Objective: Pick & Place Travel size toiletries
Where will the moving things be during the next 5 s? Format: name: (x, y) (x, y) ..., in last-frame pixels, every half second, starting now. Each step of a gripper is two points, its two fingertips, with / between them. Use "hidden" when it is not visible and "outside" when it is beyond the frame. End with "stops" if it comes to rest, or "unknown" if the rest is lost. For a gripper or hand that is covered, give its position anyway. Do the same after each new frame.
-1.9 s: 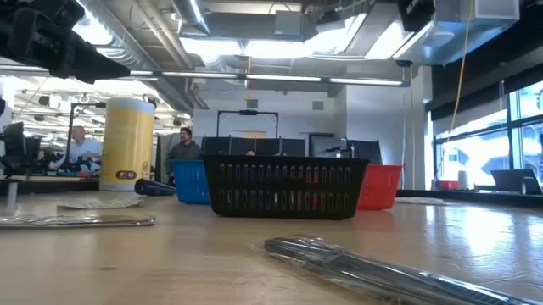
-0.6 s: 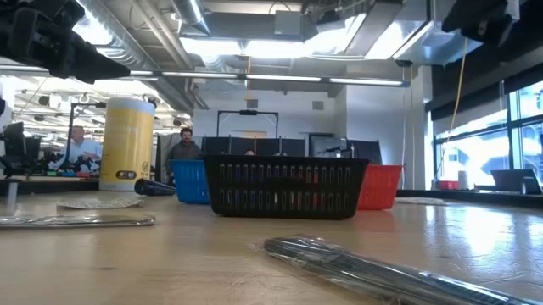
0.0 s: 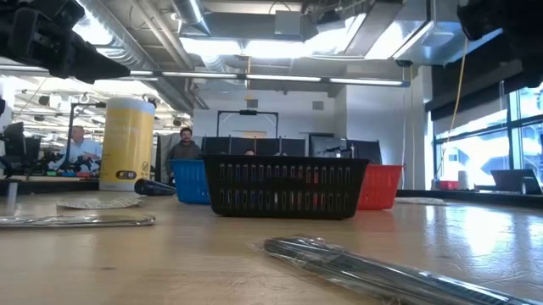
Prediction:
dark comb in plastic sleeve: hidden hidden hidden hidden hidden hidden hidden (538, 152) (470, 133) (391, 110) (348, 111)
robot's right gripper: (534, 88)/(534, 89) outside outside outside outside outside outside outside (464, 76)/(464, 76) (398, 81)/(398, 81) (350, 84)/(350, 84)

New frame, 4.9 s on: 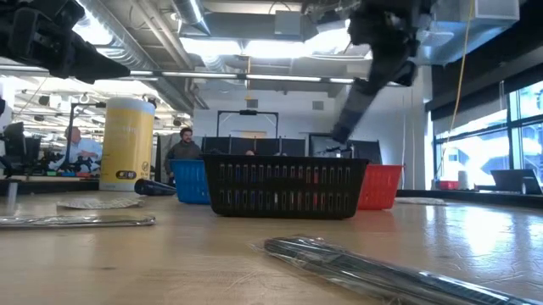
dark comb in plastic sleeve: (353, 110) (327, 117) (320, 142) (317, 155) hidden hidden hidden hidden hidden hidden hidden
robot's right gripper: (362, 93)/(362, 93) (337, 103)/(337, 103) (325, 134)/(325, 134) (321, 151)/(321, 151) (322, 152)/(322, 153) (321, 153)/(323, 154) (323, 152)/(323, 152) (324, 148)/(326, 148) (344, 120)/(348, 121) (384, 116)/(390, 118) (394, 160)/(403, 160)

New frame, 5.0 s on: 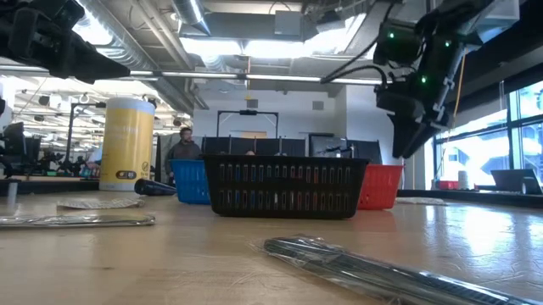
flat white packet: (418, 200) (418, 200) (418, 200) (418, 200) (418, 200) (417, 198) (416, 194) (415, 184) (407, 168) (382, 128) (338, 89)
robot's right gripper: (394, 160)/(403, 160) (386, 177)/(399, 178) (391, 187)/(401, 186) (396, 207)/(405, 203) (401, 207)/(403, 205) (402, 204)/(402, 204) (397, 189)/(397, 189) (391, 170)/(392, 170) (383, 139)/(383, 139) (373, 93)/(373, 93) (344, 35)/(344, 35)

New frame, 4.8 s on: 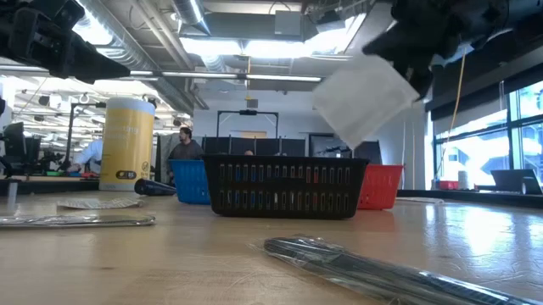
flat white packet: (365, 100) (297, 72) (298, 89) (290, 106) (280, 127) (274, 148) (273, 172) (276, 201) stops
black plastic basket: (285, 186) (285, 186) (285, 186) (285, 186) (285, 186) (277, 187) (268, 187) stops
robot's right gripper: (361, 50)/(361, 50) (300, 24)/(300, 24) (303, 34)/(303, 34) (302, 51)/(302, 51) (288, 86)/(288, 86) (288, 135)/(288, 135) (285, 118)/(285, 118) (287, 92)/(281, 119) (272, 42)/(267, 63) (281, 41)/(281, 42) (304, 124)/(304, 125)

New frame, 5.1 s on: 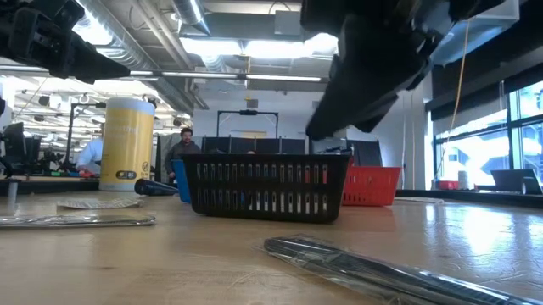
flat white packet: (276, 201) (278, 200) (278, 200) (278, 200) (292, 200) (298, 200) stops
black plastic basket: (266, 187) (266, 186) (266, 186) (266, 186) (281, 187) (287, 187) stops
robot's right gripper: (311, 139)/(311, 139) (322, 176)/(322, 176) (223, 73)/(223, 73) (141, 104)/(141, 104) (177, 162)/(177, 162) (179, 101)/(179, 101) (269, 100)/(269, 100) (347, 109)/(347, 109) (327, 140)/(327, 140) (317, 158)/(317, 158) (312, 166)/(312, 166)

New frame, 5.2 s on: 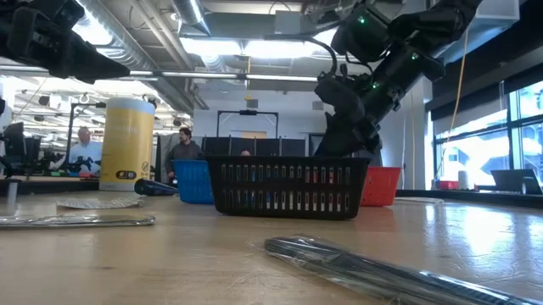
robot's right gripper: (311, 166)/(311, 166) (288, 158)/(288, 158) (301, 167)/(301, 167) (290, 160)/(290, 160) (350, 136)/(350, 136) (367, 154)/(367, 154) (348, 166)/(348, 166) (394, 161)/(394, 161) (421, 173)/(421, 173) (390, 171)/(390, 171) (407, 141)/(407, 141)

